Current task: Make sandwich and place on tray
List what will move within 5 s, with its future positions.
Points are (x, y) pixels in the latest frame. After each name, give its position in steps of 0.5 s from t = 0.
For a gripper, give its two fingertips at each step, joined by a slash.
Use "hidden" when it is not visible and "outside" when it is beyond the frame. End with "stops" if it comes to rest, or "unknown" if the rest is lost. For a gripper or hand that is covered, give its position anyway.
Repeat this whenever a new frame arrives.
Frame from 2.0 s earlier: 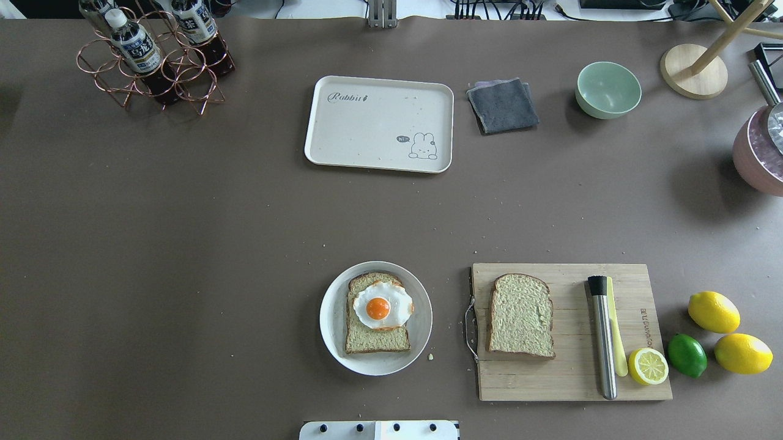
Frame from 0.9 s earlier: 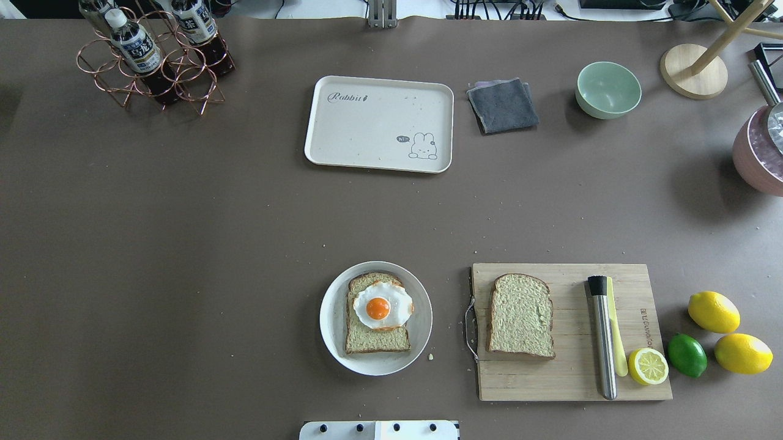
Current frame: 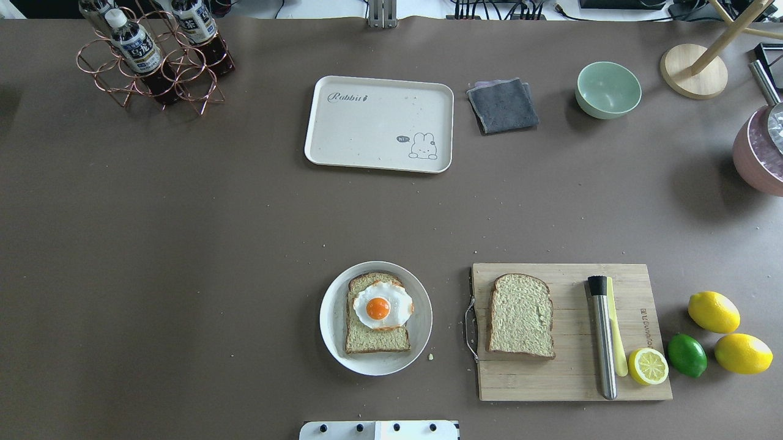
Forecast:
robot's left gripper: outside outside outside outside outside outside outside outside outside outside outside/(24, 189)
robot's right gripper: outside outside outside outside outside outside outside outside outside outside (728, 200)/(773, 199)

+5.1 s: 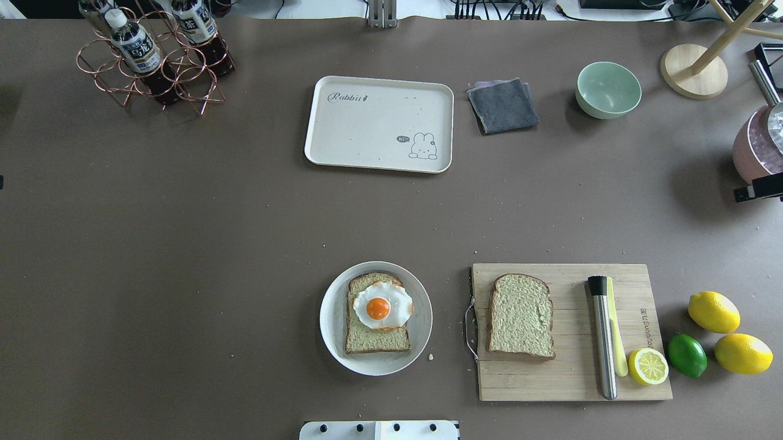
plain bread slice: (521, 315) (521, 315) (521, 315) (521, 315) (521, 315) (521, 315) (521, 315) (519, 315) (514, 313) (502, 305) (467, 294)
robot's left gripper: outside/(29, 190) (28, 203)/(71, 199) (59, 215)/(102, 210) (62, 214)/(105, 209) stops
robot's right gripper: (717, 203)/(762, 203) (639, 238)/(685, 241) (580, 289)/(625, 290) (538, 319)/(574, 318) (526, 323)/(555, 322) (526, 323)/(555, 322) (529, 320)/(557, 319) (542, 318)/(545, 318) (540, 314)/(541, 314) (527, 300)/(528, 301) (481, 282)/(483, 283)

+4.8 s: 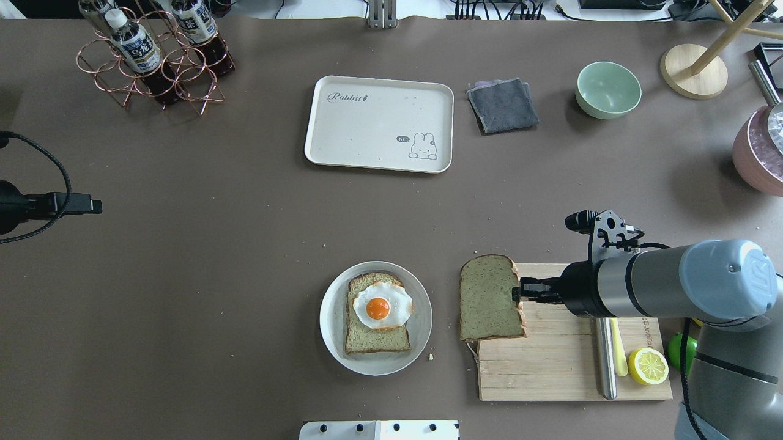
plain bread slice: (492, 298) (441, 289) (405, 291) (388, 306) (376, 315) stops
robot's left gripper: (66, 216)/(109, 211) (65, 217)/(108, 211) (64, 218)/(107, 212) (63, 219)/(106, 213) (64, 218)/(107, 212) (68, 215)/(111, 210) (112, 219)/(152, 211) (220, 256)/(258, 248) (284, 291)/(320, 286) (311, 299)/(335, 296) (321, 309)/(340, 308)
robot's right gripper: (506, 291)/(507, 291) (453, 281)/(454, 281) (405, 308)/(406, 308) (398, 314)/(400, 314) (403, 315)/(405, 316) (395, 299)/(421, 304) (420, 260)/(462, 271) (481, 219)/(522, 235) (544, 206)/(585, 218) (555, 205)/(595, 217) (556, 205)/(597, 217)

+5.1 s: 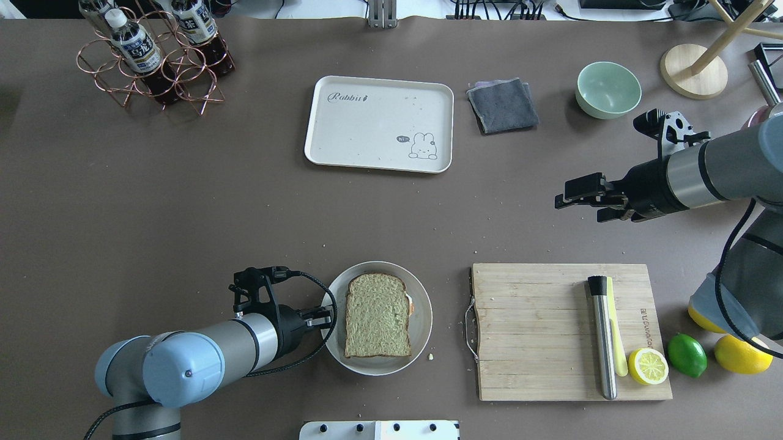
plain bread slice: (377, 315) (383, 311) (388, 283) (389, 217) (388, 155) (386, 125) (383, 109) stops
round white plate: (376, 318) (380, 315) (383, 287) (384, 221) (383, 160) (381, 129) (376, 113) stops
bread slice with fried egg: (378, 313) (383, 310) (386, 283) (387, 219) (386, 159) (383, 128) (379, 113) stops
robot's left gripper: (322, 309)/(338, 308) (332, 309)/(333, 309) (333, 292)/(334, 292) (328, 217)/(330, 216) (343, 163)/(344, 162) (344, 139)/(345, 138) (338, 136)/(339, 136) (329, 140)/(346, 128) (309, 145)/(342, 121) (248, 160)/(292, 142) (162, 138)/(215, 133)
robot's right gripper: (556, 205)/(597, 217) (555, 205)/(596, 217) (555, 205)/(595, 216) (556, 204)/(596, 217) (555, 203)/(595, 216) (553, 202)/(593, 214) (553, 201)/(594, 214) (553, 200)/(593, 213) (552, 198)/(592, 210) (586, 175)/(628, 185) (679, 156)/(728, 153)

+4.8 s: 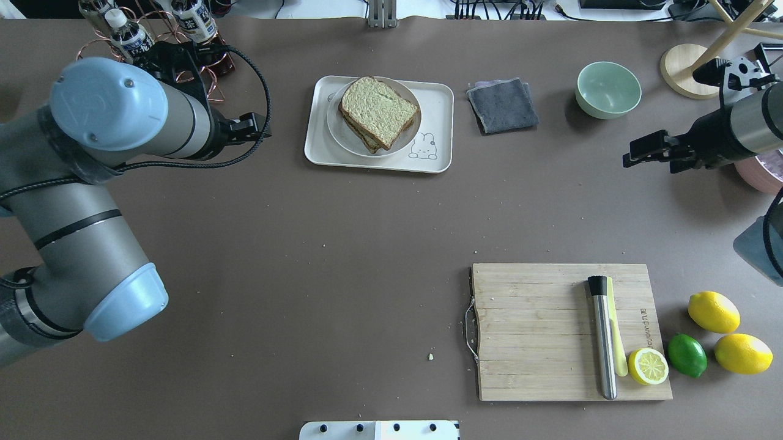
robot's left gripper: (208, 152)/(258, 141) (95, 123)/(150, 124) outside outside outside stops
robot's right gripper: (627, 163)/(672, 168) (745, 164)/outside outside outside outside outside stops

